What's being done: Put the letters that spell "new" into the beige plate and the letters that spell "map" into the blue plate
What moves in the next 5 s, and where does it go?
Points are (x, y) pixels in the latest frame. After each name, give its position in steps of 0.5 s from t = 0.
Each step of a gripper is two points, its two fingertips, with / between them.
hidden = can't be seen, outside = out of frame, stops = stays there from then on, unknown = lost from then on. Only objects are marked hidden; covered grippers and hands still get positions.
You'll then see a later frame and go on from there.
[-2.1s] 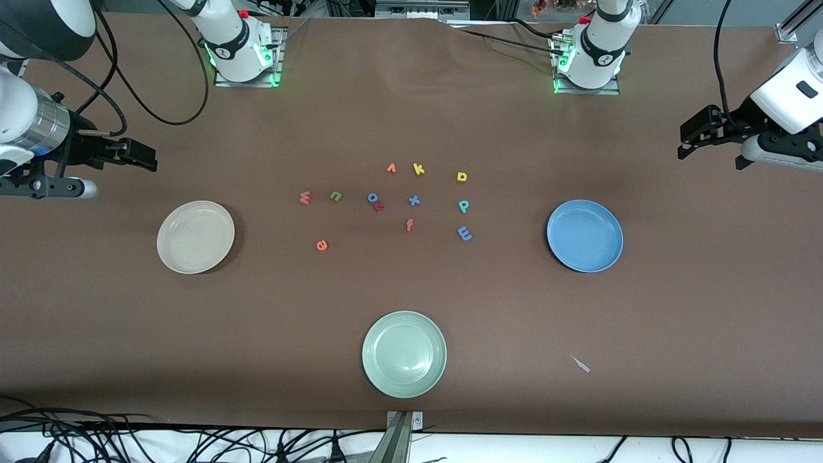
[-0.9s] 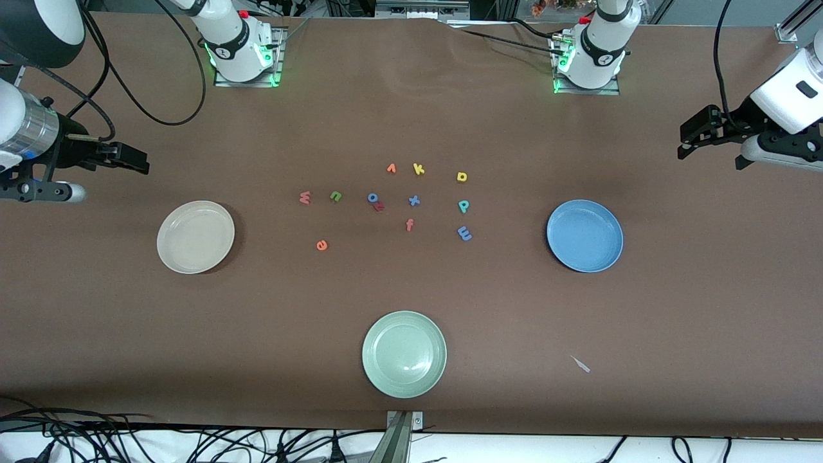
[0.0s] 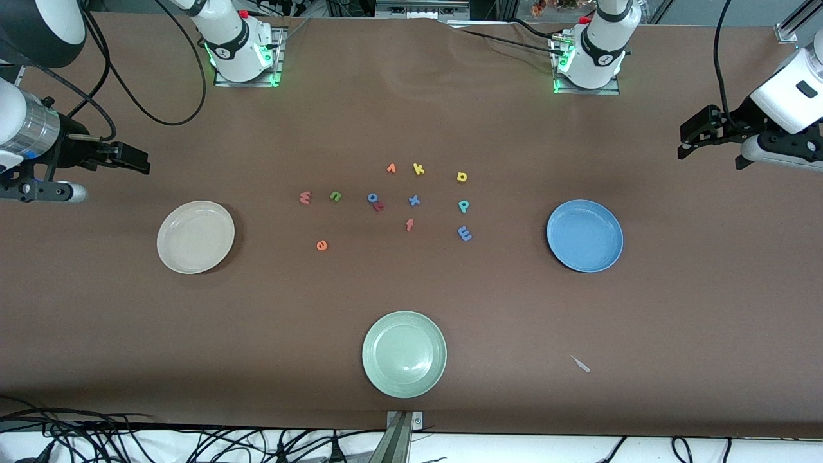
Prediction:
robot's right gripper: (99, 167)/(147, 170) (100, 167)/(148, 170) (101, 167)/(148, 169) (101, 167)/(148, 169) (101, 167)/(148, 169) (101, 167)/(149, 169) (101, 167)/(149, 169) (101, 167)/(149, 169) (101, 167)/(149, 169) (102, 167)/(150, 170) (126, 167)/(173, 167)

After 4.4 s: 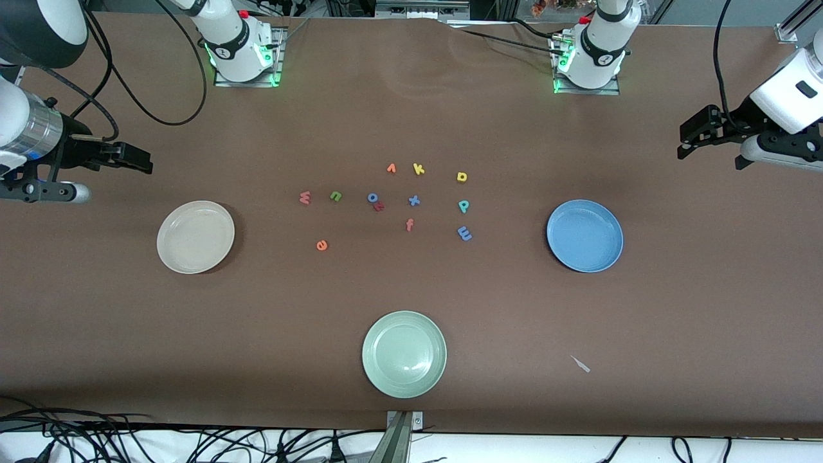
robot's left gripper: (680, 154)/(733, 164) (680, 154)/(733, 164) (680, 154)/(733, 164) (678, 154)/(731, 163) (600, 164)/(646, 180) (522, 191)/(562, 199) (448, 201)/(482, 206) (446, 198)/(478, 202) (453, 203)/(478, 206) (460, 205)/(469, 206) (494, 224)/(504, 226)
robot's right gripper: (102, 167)/(149, 169) (118, 167)/(166, 168) (162, 173)/(206, 171) (217, 195)/(257, 194) (261, 199)/(295, 202) (283, 197)/(314, 202) (285, 197)/(316, 203) (291, 198)/(315, 203) (300, 199)/(310, 201) (301, 201)/(310, 203) (256, 215)/(265, 216)

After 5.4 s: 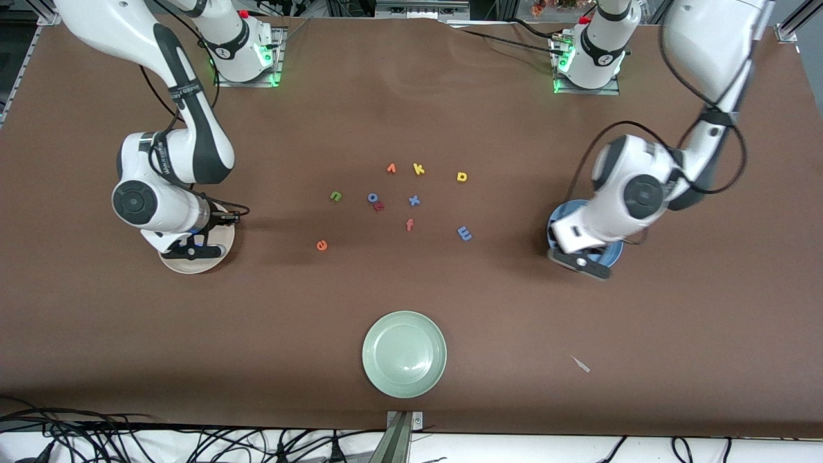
robot's left gripper: (560, 244)/(570, 248) (585, 244)/(600, 251) (530, 231)/(563, 242) (474, 227)/(508, 221) (475, 230)/(506, 219) (459, 237)/(485, 222) (456, 241)/(479, 227) (461, 236)/(469, 231) (474, 244)/(482, 239) (534, 247)/(544, 245) (590, 232)/(600, 232)
robot's right gripper: (219, 222)/(229, 222) (197, 229)/(218, 228) (214, 234)/(248, 236) (267, 237)/(299, 246) (297, 237)/(328, 248) (301, 239)/(331, 250) (308, 241)/(333, 250) (318, 245)/(328, 248) (301, 243)/(311, 246) (247, 238)/(258, 238) (198, 232)/(209, 231)

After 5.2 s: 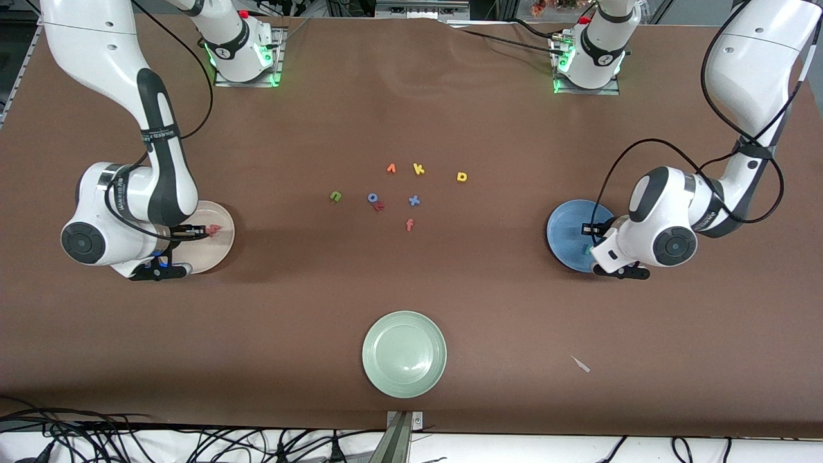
robot's left gripper: (590, 227)/(600, 228) (565, 223)/(594, 226) (513, 198)/(549, 199) (471, 173)/(504, 177) (454, 166)/(485, 170) (450, 172)/(477, 176) (450, 171)/(471, 174) (453, 175)/(467, 176) (458, 182)/(468, 183) (477, 198)/(487, 199) (552, 227)/(562, 231)
robot's right gripper: (188, 231)/(202, 230) (204, 229)/(239, 229) (264, 212)/(298, 218) (296, 188)/(327, 197) (316, 181)/(344, 193) (320, 182)/(346, 196) (320, 187)/(343, 200) (329, 191)/(342, 198) (334, 194)/(341, 198) (296, 201)/(305, 204) (229, 210)/(239, 211)

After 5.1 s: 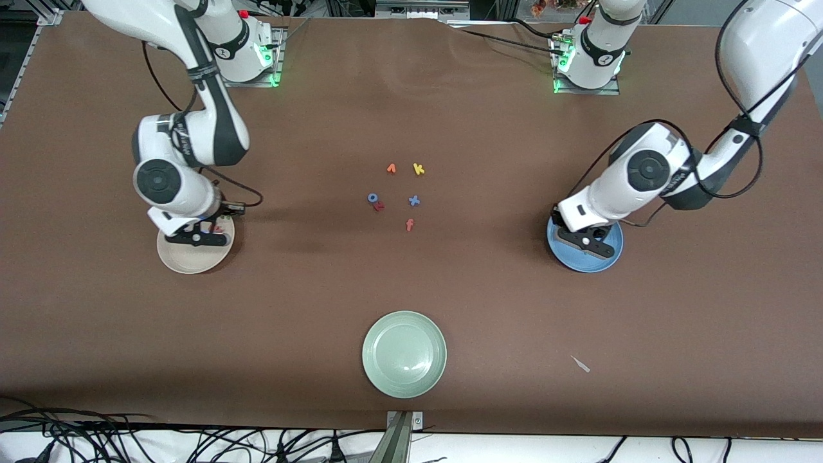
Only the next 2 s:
robot's left gripper: (558, 228)/(568, 232) (570, 227)/(582, 232) (559, 217)/(591, 231) (561, 208)/(599, 225) (561, 196)/(603, 210)
robot's right gripper: (222, 212)/(232, 213) (187, 222)/(209, 221) (195, 212)/(233, 212) (199, 199)/(241, 199) (150, 173)/(196, 172)

